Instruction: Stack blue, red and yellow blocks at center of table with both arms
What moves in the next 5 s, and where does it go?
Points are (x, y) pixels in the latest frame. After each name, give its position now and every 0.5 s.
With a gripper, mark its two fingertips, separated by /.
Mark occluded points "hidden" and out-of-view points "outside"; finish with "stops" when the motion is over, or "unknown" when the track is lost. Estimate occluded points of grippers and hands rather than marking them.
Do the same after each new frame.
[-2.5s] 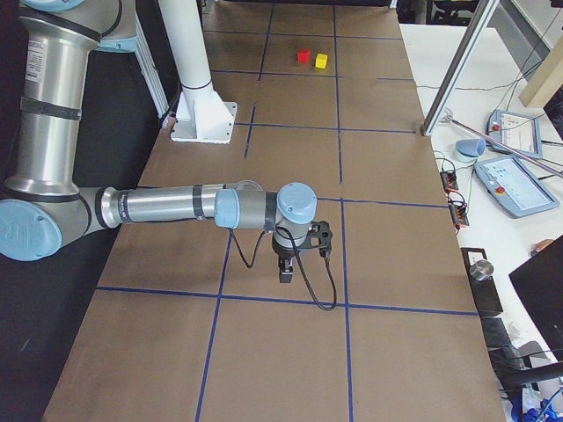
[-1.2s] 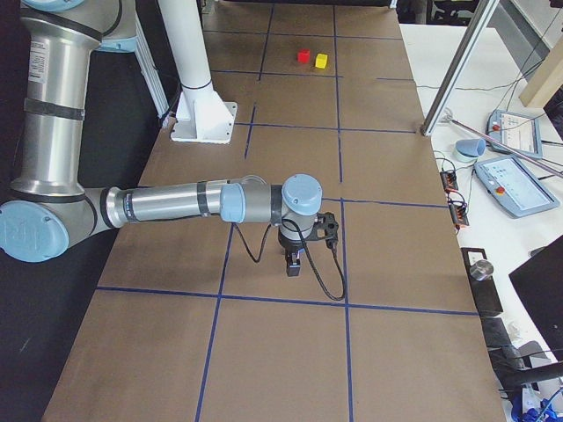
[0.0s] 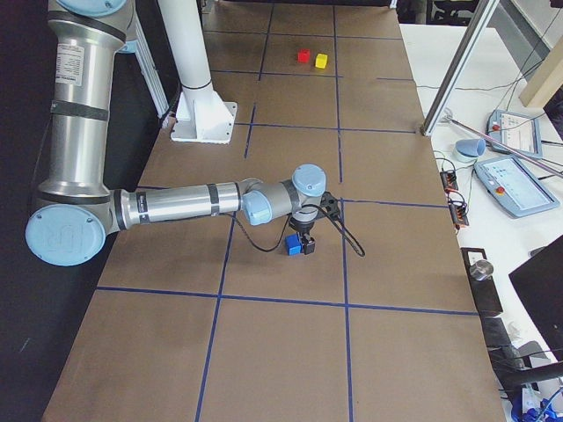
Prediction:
blue block: (293, 244) (294, 245) (294, 246) (295, 247) (295, 197) (296, 145) (299, 120) (297, 120) (295, 122) stops
robot's right gripper: (292, 227)/(303, 251) (296, 227)/(306, 249) (295, 232)/(302, 254) (294, 238)/(299, 254) (296, 201)/(299, 214) (298, 143)/(297, 153) (302, 116)/(299, 125) (300, 117)/(298, 125) (298, 119)/(296, 127) stops

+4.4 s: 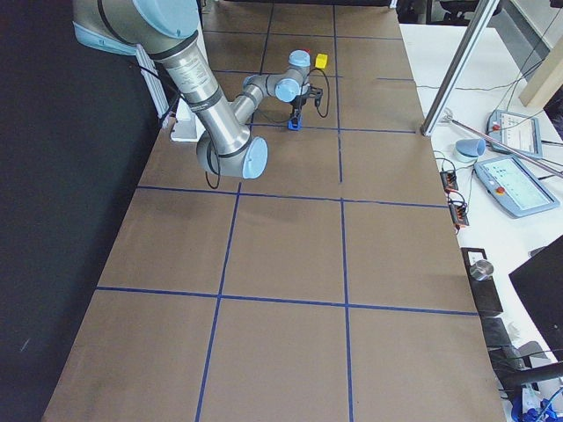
robot's left gripper: outside outside outside outside/(312, 1) (314, 11)/(309, 18) (310, 33)/(303, 40) (305, 44)/(300, 52) (305, 50)/(299, 59) (307, 53)/(303, 58) (307, 56)/(304, 61) (294, 75)/(293, 81)
robot's right gripper: (297, 119)/(295, 127) (295, 120)/(294, 127) (295, 119)/(294, 128) (298, 109)/(296, 122) (304, 99)/(302, 114) (303, 106)/(300, 123) (299, 110)/(297, 126) (299, 111)/(296, 127) (297, 116)/(295, 132) (297, 128)/(296, 146) (299, 142)/(299, 159)

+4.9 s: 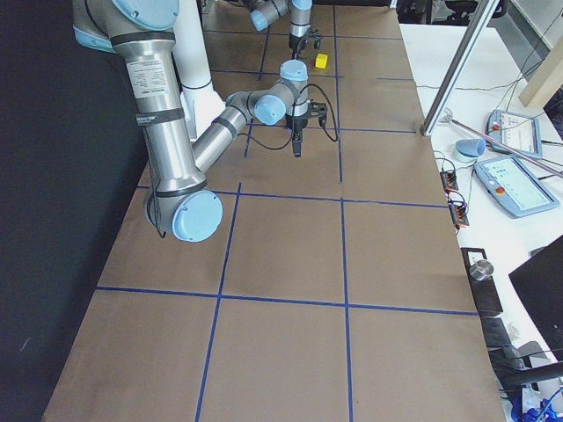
robot's left gripper: (296, 70)/(295, 76) (300, 90)/(299, 97) (302, 102)/(301, 110) (296, 107)/(295, 115) (297, 109)/(295, 116) (297, 110)/(295, 117) (298, 111)/(296, 118) (299, 106)/(296, 119) (300, 90)/(296, 102) (313, 65)/(307, 76) (326, 48)/(321, 58)
robot's right gripper: (298, 138)/(298, 156) (300, 150)/(301, 168) (301, 157)/(302, 174) (300, 157)/(301, 175) (300, 157)/(301, 175) (300, 157)/(301, 175) (300, 157)/(301, 174) (300, 156)/(301, 174) (300, 156)/(301, 173) (300, 156)/(301, 174) (299, 161)/(299, 180)

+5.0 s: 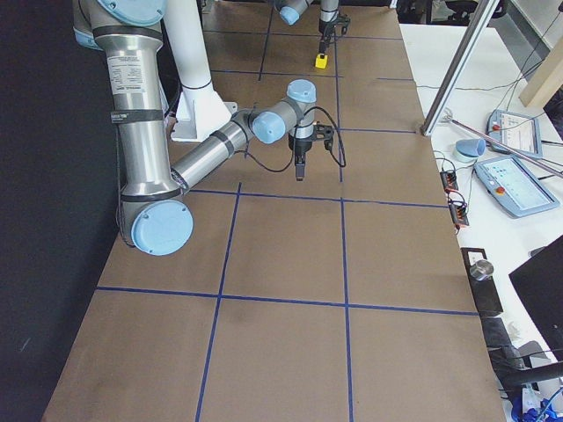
robot's left gripper: (326, 48)/(322, 58) (331, 50)/(327, 59) (327, 51)/(323, 60) (324, 53)/(321, 62) (320, 61)/(317, 67) (324, 63)/(323, 68) (309, 81)/(309, 86) (296, 97)/(295, 104) (299, 100)/(298, 108) stops

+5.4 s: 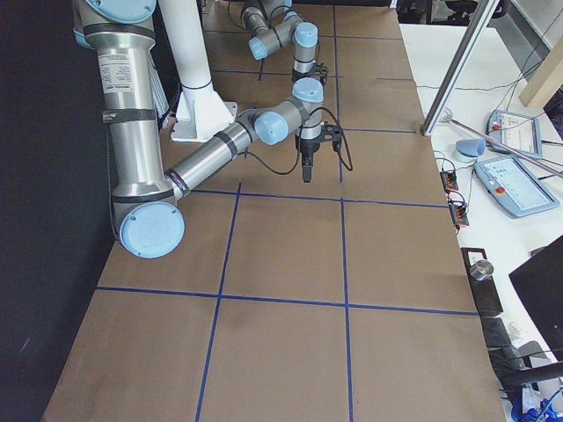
robot's left gripper: (298, 102)/(297, 110) (298, 102)/(297, 110) (298, 100)/(297, 110) (298, 92)/(297, 105) (306, 64)/(304, 74) (316, 28)/(311, 36) outside/(313, 0) outside outside stops
robot's right gripper: (308, 162)/(307, 181) (308, 162)/(307, 181) (308, 161)/(307, 180) (308, 159)/(307, 179) (313, 168)/(315, 190) (318, 193)/(322, 217) (318, 227)/(325, 254) (312, 247)/(321, 274) (299, 255)/(307, 284) (299, 253)/(306, 282) (299, 247)/(306, 276)

